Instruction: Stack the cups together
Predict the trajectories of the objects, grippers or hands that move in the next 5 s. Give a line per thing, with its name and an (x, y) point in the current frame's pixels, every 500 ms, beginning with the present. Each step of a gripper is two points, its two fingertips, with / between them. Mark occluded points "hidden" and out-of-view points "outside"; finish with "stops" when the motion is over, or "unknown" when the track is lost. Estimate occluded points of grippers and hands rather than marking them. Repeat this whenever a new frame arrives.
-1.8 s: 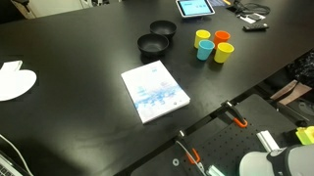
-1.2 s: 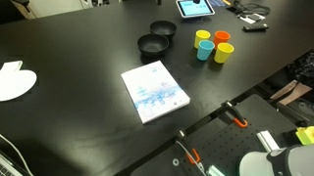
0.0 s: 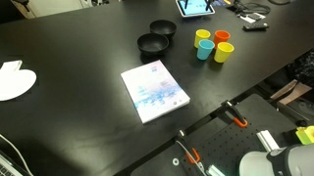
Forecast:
yellow cup: (202, 40) (202, 40) (202, 40) (202, 40) (202, 40) (201, 40) (200, 37) (202, 32) (206, 31) (209, 31) (210, 36)
gripper: (206, 10)/(186, 8) (208, 22)/(190, 22) (202, 30)/(187, 30) (202, 33)/(187, 32) (198, 36)/(188, 35) (196, 38)/(195, 38) (195, 35)/(195, 35) (197, 18)/(196, 18) (205, 17)/(204, 17) (204, 26)/(203, 26) (204, 33)/(203, 33)

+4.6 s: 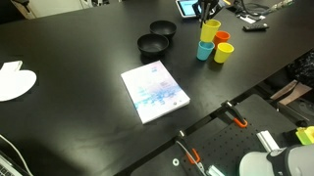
yellow cup: (210, 31) (209, 37) (209, 40) (207, 46) stops
gripper: (204, 28)/(203, 28) (204, 34)/(203, 33) (205, 37)/(202, 36) (211, 33)/(198, 30) (220, 23)/(203, 18) (223, 25)/(207, 22) (221, 31)/(206, 27) (224, 32)/(210, 28) (225, 35)/(211, 31) (221, 38)/(213, 36) (218, 39)/(217, 39)

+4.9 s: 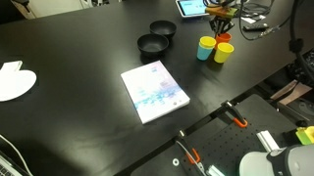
orange cup: (222, 42) (227, 39) (230, 28) (233, 22) (217, 29) (212, 30) (212, 33) (209, 41) stops
gripper: (218, 39)/(216, 38) (222, 38)/(221, 38) (225, 26)/(224, 26) (226, 21)/(225, 20) (210, 27)/(209, 27) (204, 29)/(203, 29) (206, 32)/(205, 32) (209, 34)/(201, 33) (219, 28)/(201, 26) (241, 27)/(222, 25) (251, 35)/(231, 33)

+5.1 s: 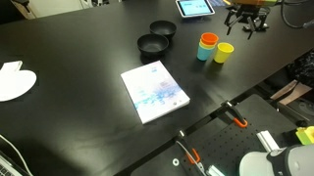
yellow cup: (224, 53) (224, 53) (224, 53) (224, 53) (224, 52) (227, 44) (233, 27) (238, 12) (228, 18) (217, 24) (212, 30)
gripper: (248, 39)/(229, 35) (249, 47)/(230, 43) (244, 53)/(226, 48) (239, 56)/(223, 52) (232, 57)/(227, 56) (232, 54)/(231, 54) (240, 38)/(239, 37) (246, 15)/(245, 14) (225, 21)/(224, 21) (223, 27)/(221, 26) (220, 34)/(219, 33)

